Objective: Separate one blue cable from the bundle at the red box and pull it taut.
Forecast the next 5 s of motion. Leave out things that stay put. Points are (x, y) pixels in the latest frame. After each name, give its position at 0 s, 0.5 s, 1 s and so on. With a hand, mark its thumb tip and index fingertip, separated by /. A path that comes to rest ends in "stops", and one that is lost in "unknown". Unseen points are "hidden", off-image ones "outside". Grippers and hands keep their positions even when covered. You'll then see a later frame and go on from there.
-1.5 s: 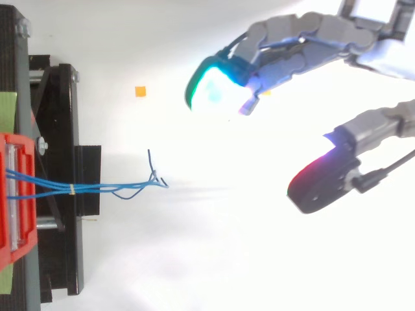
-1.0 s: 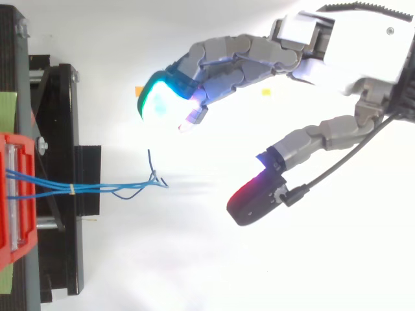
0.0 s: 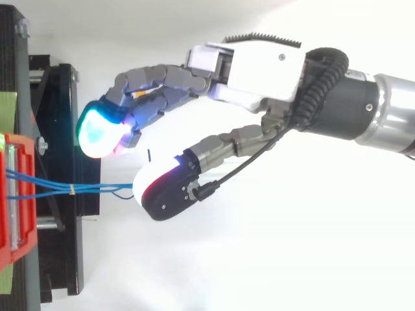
blue cable: (92, 187) (92, 187) (92, 187) (92, 187) (92, 195) (93, 199) (94, 201) (101, 200) (101, 196) (106, 196) (108, 193)
blue cable: (88, 186) (88, 186) (88, 186) (88, 186) (88, 196) (89, 201) (91, 202) (97, 201) (99, 198) (102, 197) (103, 194)
blue cable: (91, 191) (91, 191) (91, 191) (91, 191) (92, 198) (93, 202) (95, 203) (101, 203) (103, 201) (106, 200) (107, 198)
robot hand with glowing fingertips: (137, 201)/(95, 154) (129, 212)/(87, 171) (121, 224)/(80, 189) (117, 232)/(71, 201) (117, 245)/(73, 213) (115, 249)/(75, 220) (111, 246)/(79, 223) (104, 225)/(89, 223) (110, 231)/(96, 222) (118, 238)/(102, 221) (111, 224)/(107, 219)

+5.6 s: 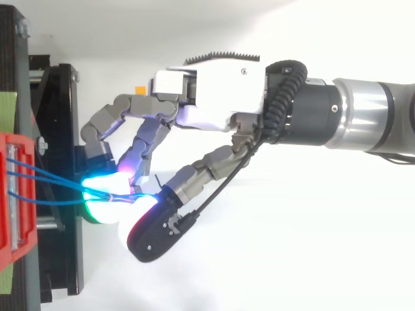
blue cable: (107, 194) (109, 195) (109, 195) (109, 190) (109, 181) (108, 178) (107, 185) (108, 184) (110, 185) stops
blue cable: (104, 195) (105, 196) (105, 196) (105, 192) (104, 183) (103, 180) (101, 187) (103, 188) (105, 189) (105, 189) (107, 187)
blue cable: (108, 200) (110, 200) (110, 200) (110, 195) (109, 185) (108, 184) (107, 190) (108, 192) (111, 193) (112, 193) (114, 192)
robot hand with glowing fingertips: (124, 246)/(109, 220) (124, 242)/(110, 221) (117, 234)/(109, 221) (119, 235)/(109, 217) (108, 207)/(108, 206) (112, 221)/(109, 203) (113, 224)/(103, 209) (108, 217)/(107, 209) (122, 237)/(112, 210) (113, 223)/(114, 210) (113, 225)/(118, 207)

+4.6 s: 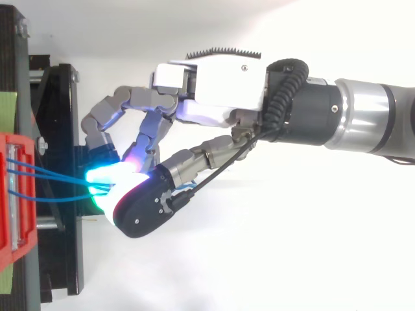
blue cable: (112, 192) (115, 191) (115, 190) (114, 189) (116, 192) (116, 199) (114, 200) (112, 201) (109, 201) (103, 192) (105, 192)
robot hand with glowing fingertips: (110, 219)/(114, 210) (114, 227)/(120, 207) (110, 218)/(119, 207) (105, 206)/(117, 208) (105, 212)/(120, 206) (110, 222)/(121, 207) (117, 231)/(119, 208) (124, 239)/(117, 209) (121, 239)/(110, 210) (104, 216)/(99, 207) (110, 222)/(102, 208)

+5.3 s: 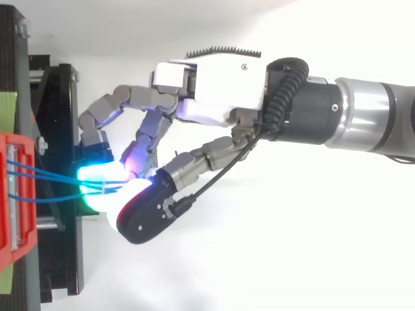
blue cable: (107, 182) (107, 183) (110, 184) (110, 181) (110, 178) (110, 176) (110, 178) (110, 177) stops
robot hand with glowing fingertips: (113, 225)/(104, 209) (105, 217)/(102, 209) (115, 228)/(105, 211) (112, 218)/(103, 211) (108, 208)/(102, 212) (104, 198)/(100, 212) (110, 220)/(100, 212) (133, 251)/(108, 213) (102, 194)/(104, 211) (104, 201)/(107, 206) (106, 207)/(110, 200)

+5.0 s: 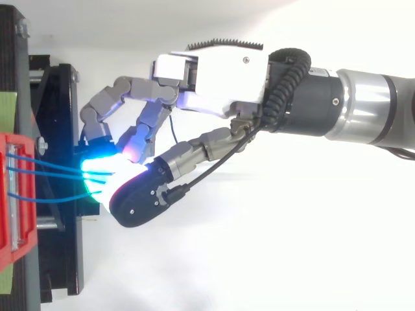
blue cable: (104, 182) (103, 185) (103, 188) (102, 191) (99, 199) (96, 207) (95, 212) stops
blue cable: (109, 190) (108, 194) (107, 197) (106, 201) (102, 208) (98, 215) (96, 219) stops
robot hand with glowing fingertips: (106, 207)/(110, 200) (108, 208)/(110, 200) (110, 209)/(110, 199) (113, 209)/(110, 198) (111, 200)/(107, 200) (108, 190)/(103, 201) (105, 184)/(102, 201) (101, 182)/(103, 201) (96, 181)/(105, 201) (100, 182)/(109, 204) (104, 182)/(113, 207)

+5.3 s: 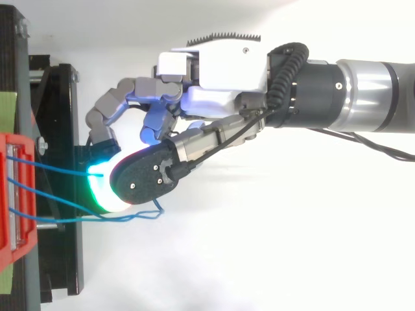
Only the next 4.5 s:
blue cable: (109, 175) (109, 176) (109, 179) (109, 182) (110, 182) (114, 187) (124, 196) (142, 172) (149, 157) (148, 158)
blue cable: (94, 213) (95, 213) (94, 213) (94, 213) (94, 214) (93, 215) (92, 226) (91, 237) stops
blue cable: (96, 220) (96, 220) (96, 220) (96, 220) (96, 220) (96, 220) (95, 232) (96, 244) stops
robot hand with glowing fingertips: (106, 183)/(115, 209) (108, 185)/(115, 208) (110, 188)/(114, 208) (113, 190)/(112, 208) (115, 190)/(112, 206) (130, 194)/(126, 206) (161, 206)/(154, 213) (215, 187)/(201, 189) (234, 172)/(219, 174) (239, 166)/(220, 174)

